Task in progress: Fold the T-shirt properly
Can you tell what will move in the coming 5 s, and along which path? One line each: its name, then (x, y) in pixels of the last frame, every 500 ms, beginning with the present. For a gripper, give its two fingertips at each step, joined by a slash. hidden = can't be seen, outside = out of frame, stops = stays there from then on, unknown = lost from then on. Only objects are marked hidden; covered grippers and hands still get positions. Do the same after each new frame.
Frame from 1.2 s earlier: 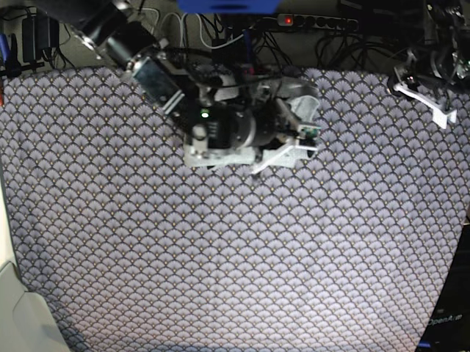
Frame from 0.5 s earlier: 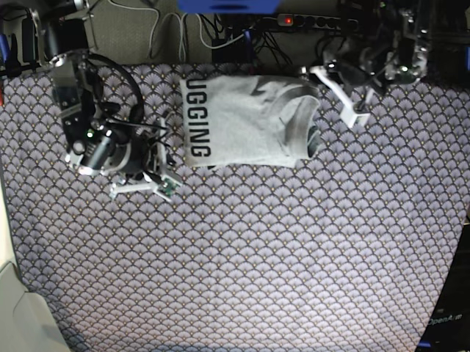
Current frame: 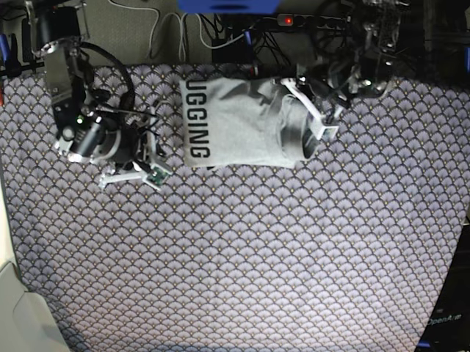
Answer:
grey folded T-shirt: (248, 122) (242, 133) (216, 165) (209, 178) stops
robot's left gripper: (286, 86)/(286, 86) (280, 112)/(279, 112) (253, 172)/(253, 173) (238, 206)/(238, 206) (350, 180)/(350, 180) (393, 148)/(393, 149) (393, 142)/(393, 143) stops
robot's right gripper: (161, 155)/(160, 157) (155, 151)/(154, 152) (153, 139)/(152, 140) (128, 142)/(127, 143) (156, 159)/(155, 160) (233, 149)/(232, 151) (228, 131)/(227, 132) (216, 161)/(215, 162) (179, 162)/(178, 163) (178, 160)/(176, 161) (186, 137)/(185, 138)

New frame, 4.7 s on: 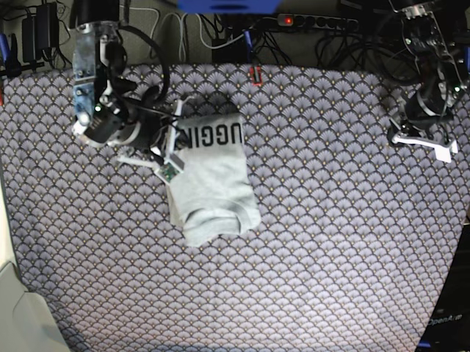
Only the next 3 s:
robot's left gripper: (391, 145)/(391, 145) (391, 145)/(391, 145) (392, 146)/(391, 146) (396, 150)/(396, 150) (384, 84)/(384, 84) (322, 40)/(322, 40) outside
robot's right gripper: (185, 142)/(184, 143) (181, 160)/(180, 161) (219, 136)/(218, 137) (192, 155)/(191, 156) (120, 147)/(119, 148) (50, 55)/(48, 55) (85, 0)/(84, 1)

